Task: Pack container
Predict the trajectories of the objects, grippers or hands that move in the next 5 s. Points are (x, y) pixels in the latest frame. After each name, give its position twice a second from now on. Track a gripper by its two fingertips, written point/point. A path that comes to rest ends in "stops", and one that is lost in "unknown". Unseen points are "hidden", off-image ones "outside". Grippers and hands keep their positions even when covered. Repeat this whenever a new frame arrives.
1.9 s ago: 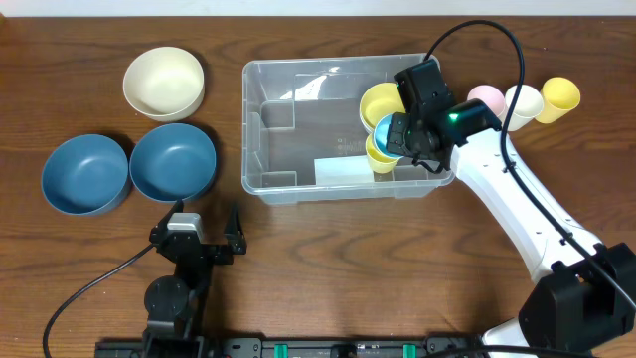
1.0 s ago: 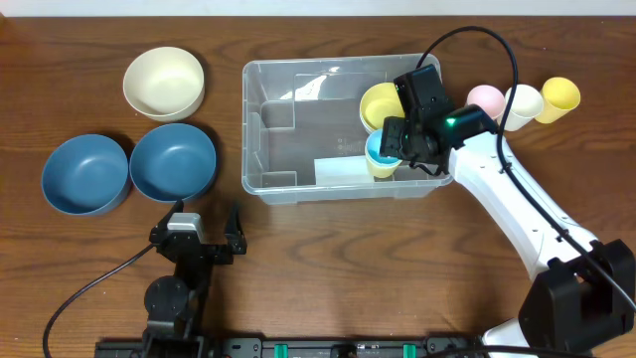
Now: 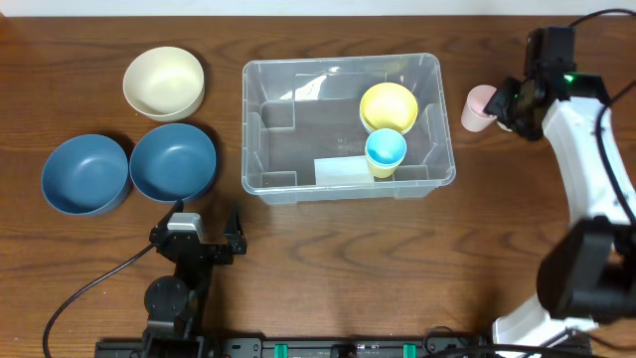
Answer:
yellow cup: hidden hidden hidden hidden (555, 99) (554, 100) (553, 102) (555, 107) (535, 84) (489, 61) (402, 110)
robot's right gripper: (494, 109)/(516, 123) (486, 117)/(503, 130) (481, 117)/(496, 129) (504, 105)/(520, 121) (565, 101)/(579, 119) (575, 83)/(591, 102) (566, 110)/(570, 115) (570, 114)/(570, 114) (602, 84)/(602, 84) (476, 68)/(476, 68) (405, 118)/(405, 118)

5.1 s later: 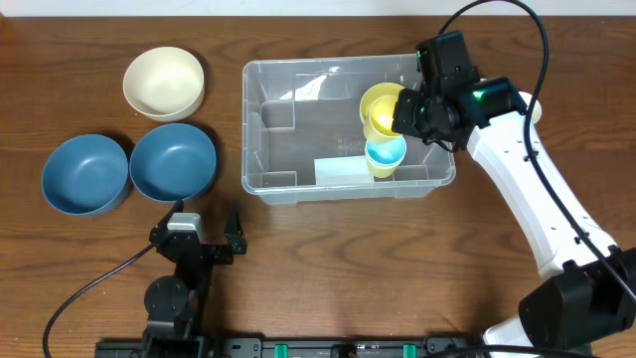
yellow cup: (385, 119) (386, 133) (386, 147) stops
white cup: (518, 113) (518, 113) (518, 113) (517, 114) (516, 114) (516, 115) (516, 118) (518, 120) (517, 97) (457, 117) (396, 138)
robot's right gripper: (406, 120)/(406, 120) (406, 133)/(406, 133) (389, 128)/(415, 133) (401, 99)/(434, 108) (516, 90)/(546, 112) (524, 115)/(549, 136) (527, 129)/(534, 135) (532, 140)/(532, 140) (513, 99)/(513, 99) (425, 123)/(425, 123) (405, 142)/(427, 146)

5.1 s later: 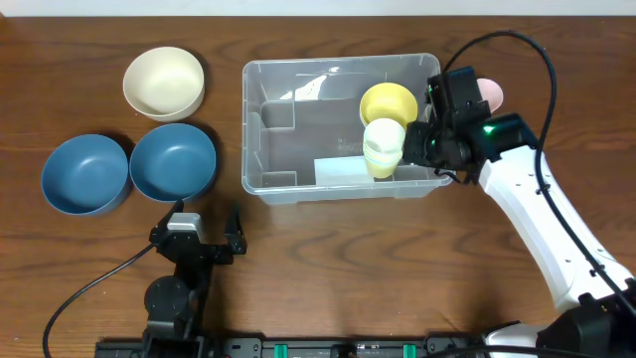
pink cup: (481, 101) (481, 101) (481, 101) (481, 101) (481, 108) (469, 108) (443, 109) (397, 137) (386, 142) stops
robot's right gripper: (403, 147)/(428, 151) (443, 88)/(469, 95) (517, 79)/(541, 95) (498, 96)/(518, 110) (494, 118)/(494, 118) (526, 92)/(526, 92) (445, 116)/(445, 116) (410, 144)/(410, 144) (392, 139)/(423, 146) (478, 96)/(527, 122) (547, 108)/(594, 147)

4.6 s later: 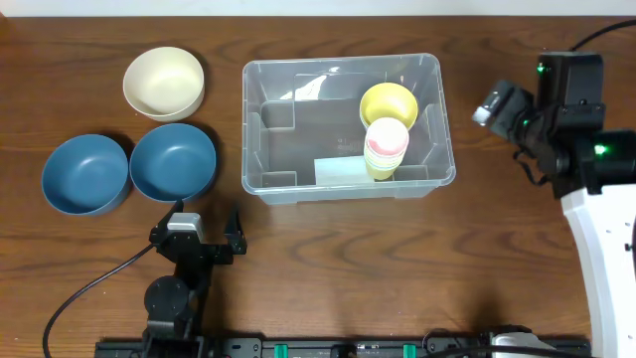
blue bowl: (173, 163) (173, 163) (173, 163) (173, 163) (173, 163) (173, 163) (173, 163) (178, 160) (190, 152) (199, 142) (237, 119)
robot's left gripper: (182, 202)/(233, 203) (182, 202)/(233, 203) (188, 211)/(238, 212) (168, 172)/(225, 164) (183, 147)/(236, 138) (151, 189)/(181, 146) (182, 206)/(200, 167) (202, 198)/(212, 173) (207, 185)/(207, 184) (185, 180)/(185, 179) (163, 148)/(163, 147)
robot's right gripper: (492, 99)/(543, 129) (552, 109)/(597, 148) (548, 109)/(593, 148) stops

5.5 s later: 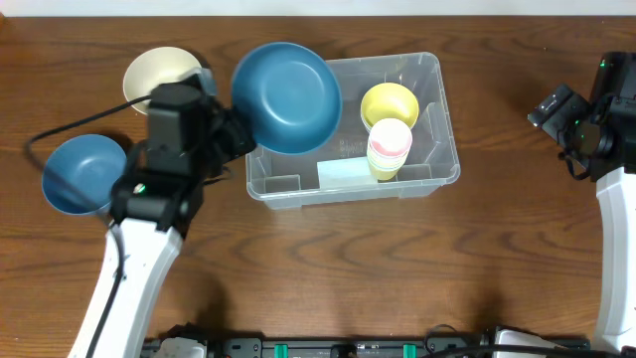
blue bowl: (286, 97) (306, 105) (313, 108) (320, 110) (323, 116) (323, 123) (324, 128) stops
robot's left gripper: (247, 117)/(248, 117) (273, 121)/(274, 121) (286, 121)/(287, 120) (285, 124)/(285, 124) (286, 129)/(287, 129) (283, 134)/(293, 131) (283, 126)/(301, 120) (286, 106)/(305, 101) (176, 111)/(204, 95) (139, 118)/(160, 90) (163, 121)/(171, 91)

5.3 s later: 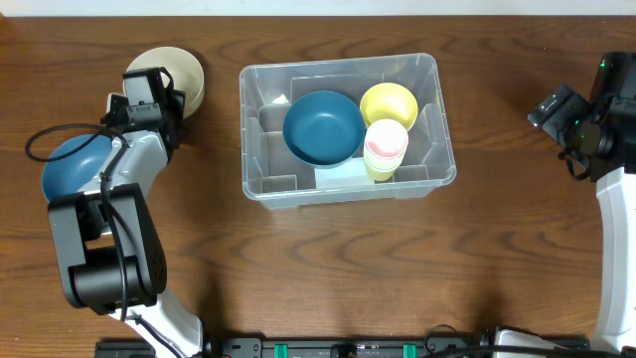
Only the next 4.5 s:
cream bowl: (164, 84) (173, 83) (207, 84) (257, 90) (306, 96) (324, 104) (325, 112) (324, 117) (322, 122) (321, 125)
robot's left gripper: (165, 126)/(169, 97) (174, 124)/(175, 118) (180, 110)/(180, 109) (172, 47)/(173, 46) (262, 90)/(263, 90) (285, 114)/(286, 114) (277, 110)/(278, 110) (268, 115)/(282, 113) (263, 104)/(285, 102) (175, 119)/(198, 107)

